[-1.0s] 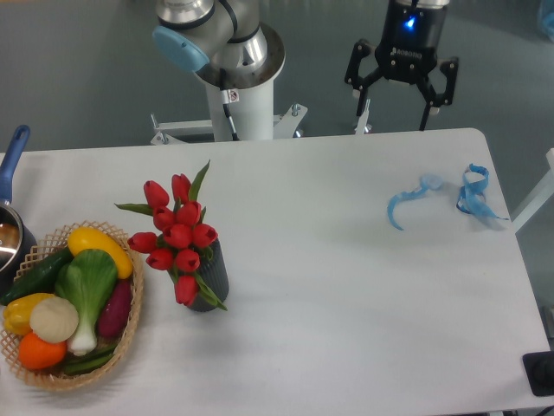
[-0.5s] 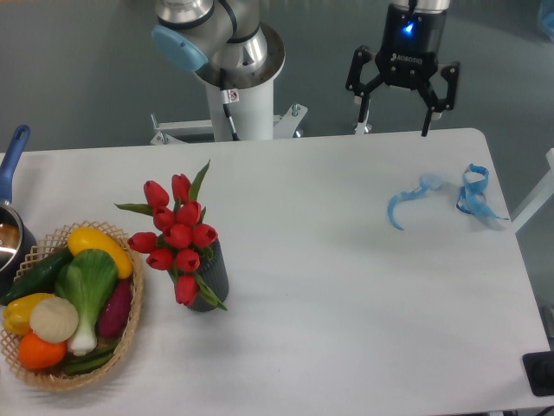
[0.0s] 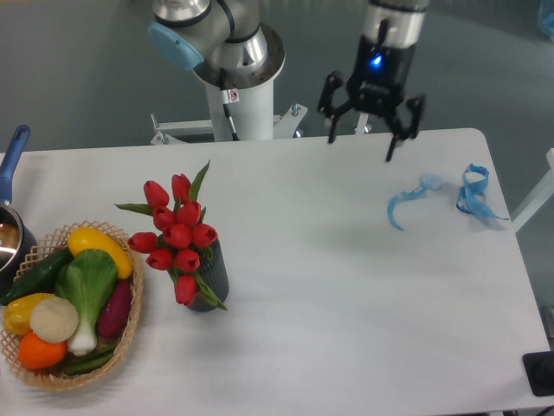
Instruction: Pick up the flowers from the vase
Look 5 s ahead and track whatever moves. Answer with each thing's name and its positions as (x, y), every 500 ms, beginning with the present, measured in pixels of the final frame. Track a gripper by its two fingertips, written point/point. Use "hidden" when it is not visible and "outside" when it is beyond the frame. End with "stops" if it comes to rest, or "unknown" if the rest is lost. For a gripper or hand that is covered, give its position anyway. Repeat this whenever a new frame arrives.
red tulip bouquet: (180, 238) (180, 238) (180, 238) (180, 238) (180, 238) (181, 243) (183, 244) (179, 226) (197, 199) (227, 174) (253, 151)
gripper: (390, 154)/(337, 139) (325, 195)/(278, 170) (263, 219)/(221, 185) (232, 250)/(196, 212) (211, 264)/(178, 224) (195, 264)/(176, 239) (192, 259)/(181, 245) (188, 244)/(175, 230) (185, 215)/(170, 202) (197, 187)/(177, 173) (272, 180)/(250, 169)

